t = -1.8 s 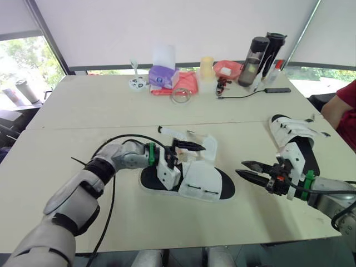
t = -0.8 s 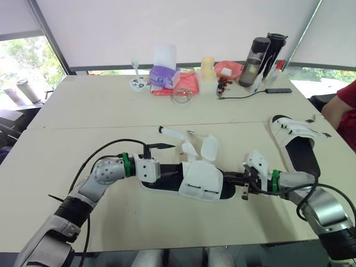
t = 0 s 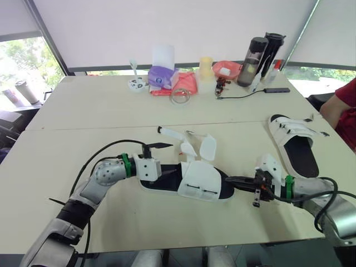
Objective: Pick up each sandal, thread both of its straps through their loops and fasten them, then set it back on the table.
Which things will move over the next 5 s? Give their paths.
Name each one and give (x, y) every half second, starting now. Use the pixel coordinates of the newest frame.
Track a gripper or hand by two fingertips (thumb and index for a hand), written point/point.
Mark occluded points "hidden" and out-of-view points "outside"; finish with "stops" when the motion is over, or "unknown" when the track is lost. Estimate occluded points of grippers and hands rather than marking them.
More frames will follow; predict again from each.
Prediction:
white sandal with black footbed: (187, 180) (187, 180) (187, 180) (187, 180) (185, 179) (184, 178) (184, 175) (183, 177) (182, 178) (181, 180) (180, 181)
left gripper: (173, 145)/(176, 170) (175, 145)/(177, 170) (165, 137)/(176, 157) (175, 138)/(179, 140) (185, 137)/(187, 135) (193, 133)/(196, 131) (194, 130)/(195, 129) (189, 163)/(187, 166) (190, 155)/(188, 158) (191, 162)/(189, 165) (191, 169)/(189, 171)
right gripper: (227, 182)/(225, 179) (221, 184)/(219, 180) (219, 194)/(218, 191) (218, 195)/(217, 192) (216, 193)/(215, 191) (214, 191)/(213, 188) (213, 188)/(212, 185) (214, 188)/(213, 185) (215, 186)/(214, 183) stops

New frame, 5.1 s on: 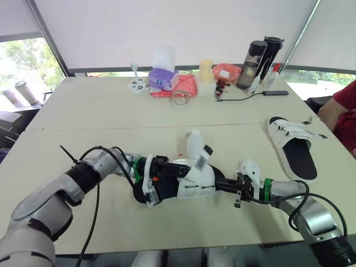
white sandal with black footbed: (180, 181) (179, 182) (177, 182) (176, 182) (176, 182) (177, 183) (176, 185) (174, 199) (181, 170) (175, 173) (174, 172)
left gripper: (192, 169)/(190, 171) (195, 167)/(189, 169) (175, 129)/(175, 147) (168, 150)/(169, 170) (152, 156)/(162, 179) (162, 192)/(171, 215) (174, 192)/(186, 213) (182, 207)/(184, 208) (174, 169)/(175, 170) (167, 182)/(169, 184) (162, 172)/(167, 186)
right gripper: (214, 185)/(213, 182) (214, 185)/(212, 182) (213, 184)/(212, 181) (212, 180)/(211, 177) (212, 180)/(211, 177) (212, 180)/(211, 177) (213, 184)/(212, 181) (209, 189)/(208, 186) (201, 192)/(200, 190) stops

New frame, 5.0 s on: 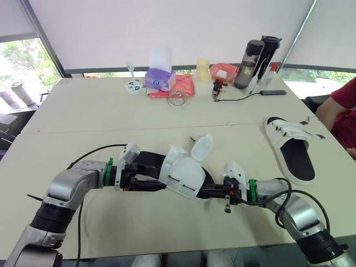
left gripper: (162, 172)/(167, 186) (164, 179)/(166, 180) (162, 170)/(164, 171) (170, 171)/(172, 171) (167, 178)/(170, 192) (167, 187)/(171, 206) (170, 182)/(173, 197) (173, 168)/(175, 174) (177, 149)/(179, 147) (177, 159)/(179, 159) (184, 162)/(186, 161)

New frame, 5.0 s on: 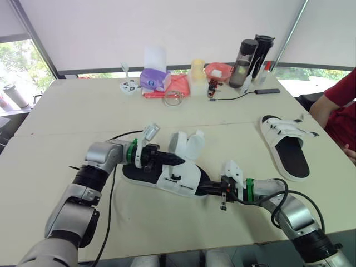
left gripper: (184, 162)/(186, 161) (177, 169)/(179, 169) (175, 179)/(177, 179) (169, 189)/(170, 196) (162, 199)/(164, 214) (161, 191)/(164, 205) (170, 192)/(173, 205) (166, 213)/(168, 215) (155, 231)/(156, 234) (169, 197)/(170, 199) (179, 150)/(181, 149)
right gripper: (196, 189)/(195, 186) (195, 189)/(194, 186) (195, 188)/(194, 186) (195, 186)/(194, 184) (195, 185)/(194, 182) (195, 185)/(194, 182) (196, 184)/(195, 181) (195, 183)/(194, 181) stops
human hand: (347, 145)/(342, 147) (346, 144)/(341, 147) (346, 144)/(341, 147) (345, 144)/(341, 148) (344, 144)/(340, 148) (345, 144)/(341, 147) (347, 145)/(342, 147) (345, 143)/(341, 147) (345, 143)/(340, 147) (345, 143)/(340, 147) (341, 144)/(346, 153)

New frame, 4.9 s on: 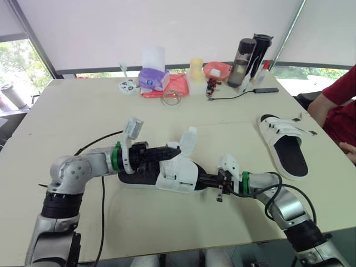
left gripper: (180, 151)/(182, 151) (177, 144)/(180, 142) (176, 145)/(178, 144) (175, 147)/(177, 146) (175, 145)/(177, 144) (178, 135)/(179, 134) (177, 131)/(179, 130) (171, 135)/(174, 133) (167, 133)/(171, 130) (164, 131)/(169, 126) (183, 132)/(189, 128)
human hand: (340, 144)/(347, 155) (345, 144)/(340, 148) (344, 144)/(340, 148) (344, 144)/(339, 148) (343, 144)/(339, 148) (342, 145)/(342, 151) (340, 145)/(347, 156) stops

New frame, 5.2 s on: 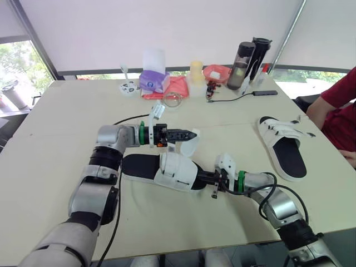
left gripper: (191, 137)/(197, 135) (197, 144)/(205, 142) (208, 111)/(211, 109) (204, 115)/(210, 111) (189, 130)/(194, 126) (191, 137)/(198, 134) (195, 134)/(201, 131) (198, 128)/(202, 126) (199, 130)/(201, 129) (196, 142)/(196, 145) (192, 151)/(190, 154)

